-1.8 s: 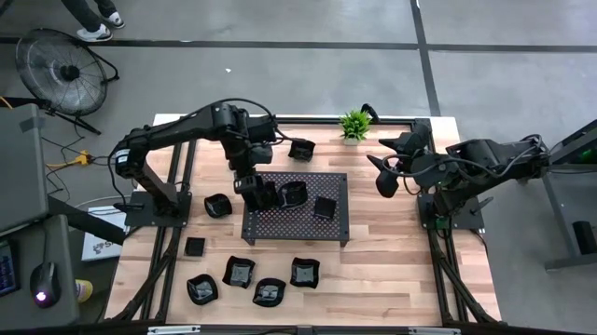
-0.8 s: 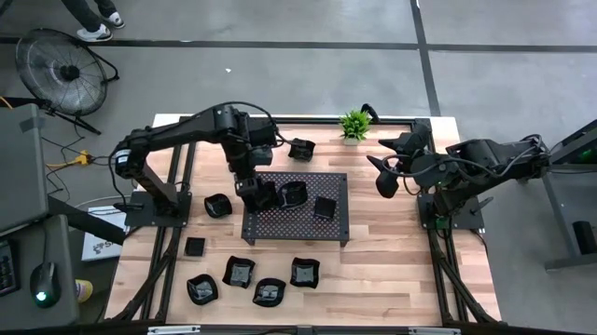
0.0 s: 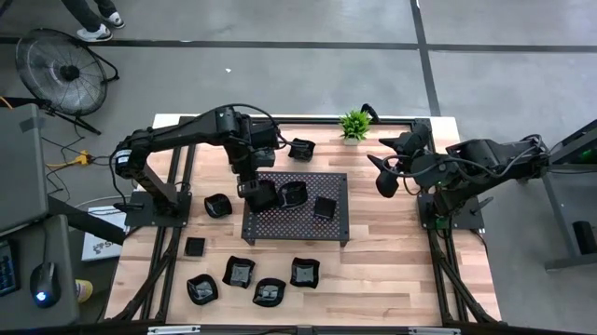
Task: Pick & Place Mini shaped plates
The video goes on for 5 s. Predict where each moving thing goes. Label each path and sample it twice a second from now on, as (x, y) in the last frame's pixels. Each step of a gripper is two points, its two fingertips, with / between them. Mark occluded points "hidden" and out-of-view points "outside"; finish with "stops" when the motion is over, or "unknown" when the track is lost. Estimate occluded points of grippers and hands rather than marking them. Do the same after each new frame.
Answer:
robot's left gripper: (254, 183)/(254, 185) (254, 181)/(254, 184) (259, 172)/(259, 176) (255, 210)/(254, 215) (232, 234)/(233, 239) (223, 236)/(224, 241) (227, 218)/(228, 223) (254, 203)/(255, 208) (254, 193)/(255, 198) (264, 186)/(266, 191) (273, 167)/(274, 172)
robot's right gripper: (368, 156)/(378, 142) (368, 157)/(378, 142) (368, 166)/(376, 151) (368, 175)/(376, 162) (366, 187)/(374, 174) (366, 200)/(368, 191) (375, 186)/(376, 180) (370, 192)/(371, 184) (370, 189)/(372, 176) stops

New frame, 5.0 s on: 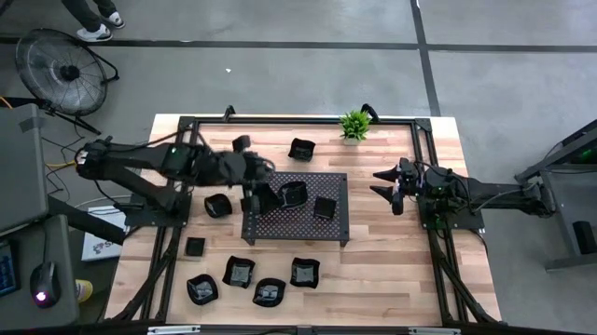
robot's left gripper: (273, 167)/(274, 172) (255, 125)/(257, 129) (233, 132)/(235, 134) (226, 148)/(231, 151) (226, 152)/(234, 156) (228, 156)/(236, 159) (230, 156)/(235, 158) stops

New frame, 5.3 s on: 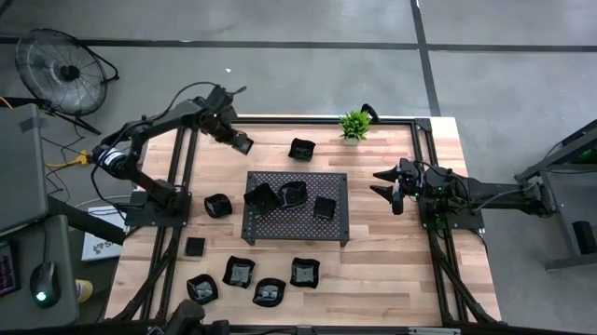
small black square plate: (243, 144) (251, 126) (270, 133) (284, 146) (299, 159) (309, 169) (329, 182) (330, 197) (327, 210) stops
robot's left gripper: (237, 140)/(237, 140) (245, 123)/(245, 123) (263, 129)/(263, 129) (280, 144)/(281, 144) (294, 155)/(294, 155) (301, 166)/(301, 166) (321, 178)/(321, 178) (320, 201)/(320, 201) (321, 210)/(321, 210) (321, 206)/(321, 206) (319, 203)/(320, 203)

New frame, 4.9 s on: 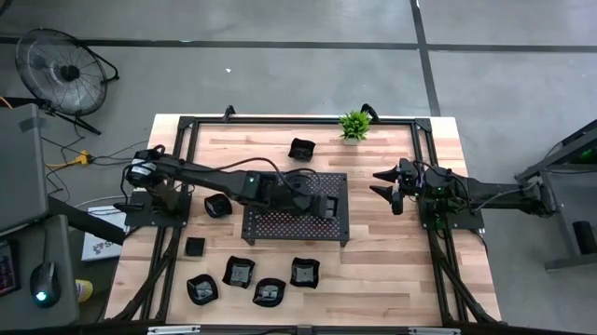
robot's left gripper: (319, 204)/(319, 204) (317, 201)/(322, 201) (318, 198)/(322, 199) (317, 186)/(321, 188) (310, 174)/(311, 179) (296, 161)/(296, 166) (283, 140)/(282, 146) (279, 123)/(279, 128) (283, 132)/(285, 135) (291, 130)/(294, 132) (288, 129)/(294, 133)

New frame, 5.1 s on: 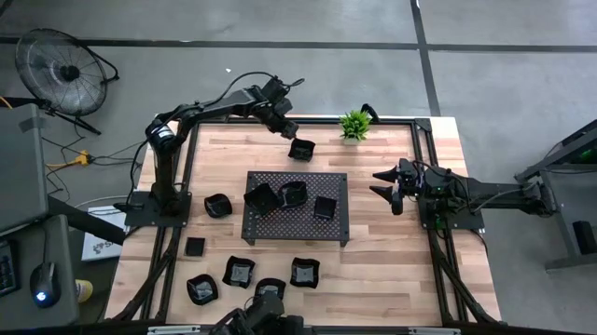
black square bowl: (301, 150) (301, 150) (301, 150) (301, 150) (301, 150) (301, 150) (299, 152) (299, 152) (306, 152) (290, 149) (275, 147)
robot's left gripper: (289, 131)/(295, 135) (284, 133)/(291, 136) (285, 140)/(292, 144) (285, 146)/(293, 150) (287, 145)/(294, 149) (287, 147)/(295, 151) (288, 153)/(296, 157) (290, 154)/(295, 157) (294, 149)/(294, 149) (291, 129)/(291, 129) (273, 127)/(273, 127)

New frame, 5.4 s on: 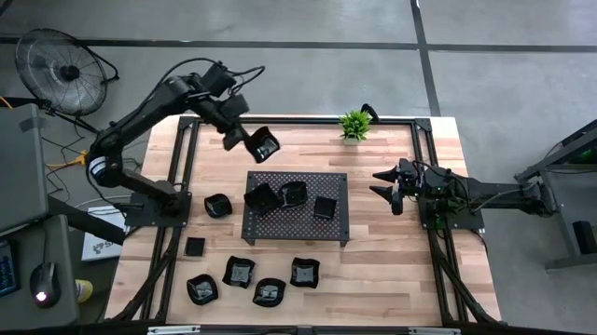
black square bowl: (262, 145) (255, 158) (247, 172) (249, 181) (255, 188) (262, 195) stops
robot's left gripper: (250, 138)/(250, 138) (233, 147)/(233, 147) (230, 163)/(230, 163) (237, 179)/(237, 179) (246, 188)/(246, 188) (247, 188)/(247, 188) (248, 188)/(248, 189) (247, 185)/(250, 190) (226, 171)/(228, 177) (220, 190)/(221, 196) (222, 210)/(223, 216)

